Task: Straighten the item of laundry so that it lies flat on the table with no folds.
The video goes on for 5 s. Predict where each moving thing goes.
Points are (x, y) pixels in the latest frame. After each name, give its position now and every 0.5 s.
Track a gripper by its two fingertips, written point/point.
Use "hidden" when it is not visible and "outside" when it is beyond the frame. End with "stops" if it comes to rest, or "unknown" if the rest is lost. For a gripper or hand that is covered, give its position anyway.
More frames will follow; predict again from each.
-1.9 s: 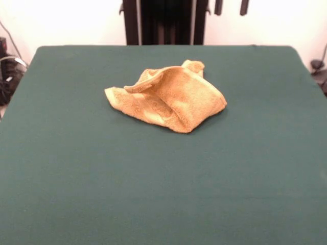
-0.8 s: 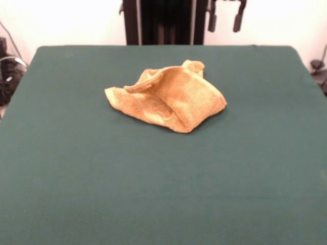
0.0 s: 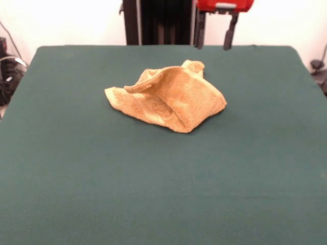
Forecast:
gripper: (227, 46)/(206, 46) (208, 59)/(185, 58) (201, 62)/(178, 61) (209, 65)/(187, 64) (210, 67)/(189, 66) (192, 67)/(171, 63) (178, 62)/(159, 57) (172, 71)/(154, 65) (174, 77)/(157, 70) (173, 83)/(157, 76) (173, 81)/(173, 81)

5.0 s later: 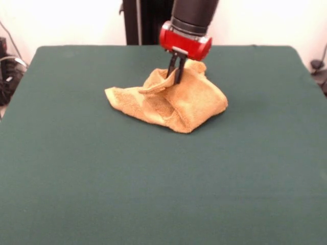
orange towel: (173, 97) (174, 96) (173, 97) (172, 100) (174, 105) (175, 99) (188, 88) (209, 83) (223, 82) (221, 85) (214, 91)
gripper: (173, 81)/(173, 81) (179, 77)/(179, 77) (179, 81)/(179, 81) (188, 82)/(188, 82) (191, 81)/(191, 81) (188, 70)/(188, 70) (207, 30)/(207, 30) (224, 13)/(224, 13) (236, 6)/(236, 6) (218, 22)/(218, 22) (205, 40)/(205, 40)

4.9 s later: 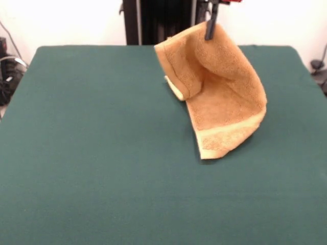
orange towel: (217, 90) (204, 95) (184, 92) (162, 92) (149, 136) (146, 144) stops
gripper: (205, 38)/(205, 38) (175, 50)/(175, 50) (153, 43)/(153, 43) (130, 47)/(130, 47) (136, 46)/(110, 38) (155, 14)/(127, 6) outside (240, 24)/(212, 19) (208, 70)/(184, 66) (197, 92)/(176, 88) (208, 103)/(188, 100)

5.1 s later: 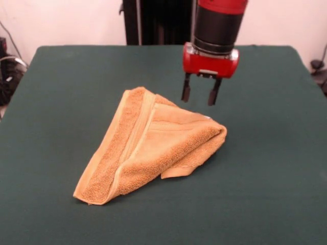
orange towel: (146, 144) (146, 144) (146, 144) (146, 145) (144, 146) (143, 147) (139, 149) (136, 152) (119, 164) (92, 178) (82, 182)
gripper: (210, 104)/(191, 101) (206, 111)/(187, 106) (193, 112)/(175, 107) (183, 121)/(166, 114) (182, 125)/(164, 119) (180, 125)/(162, 118) (172, 129)/(154, 122) (170, 133)/(152, 126) (158, 142)/(139, 135) (125, 147)/(105, 140) (110, 155)/(91, 149)

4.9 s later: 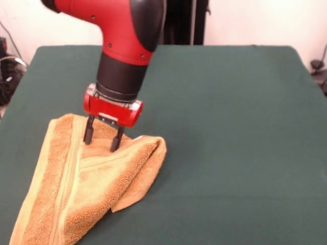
orange towel: (82, 182) (81, 184) (82, 184) (98, 183) (105, 182) stops
gripper: (111, 153)/(91, 146) (110, 157)/(92, 151) (113, 157)/(96, 153) (148, 154)/(128, 151) (194, 151)/(173, 149) (188, 148)/(167, 146) (184, 142)/(164, 139) (188, 132)/(169, 129) (186, 133)/(167, 130) (182, 134)/(164, 131) (174, 138)/(154, 134)

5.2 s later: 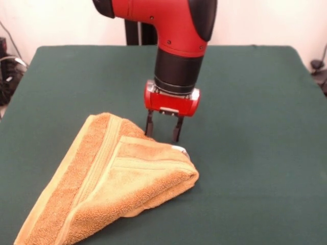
orange towel: (105, 182) (103, 184) (99, 187) stops
gripper: (172, 142)/(153, 138) (169, 151)/(149, 147) (164, 154)/(144, 150) (164, 153)/(144, 149) (164, 147)/(143, 143) (172, 145)/(150, 142) (169, 160)/(147, 157) (149, 178)/(127, 175) (144, 183)/(144, 183) (143, 183)/(143, 183) (148, 179)/(146, 178)

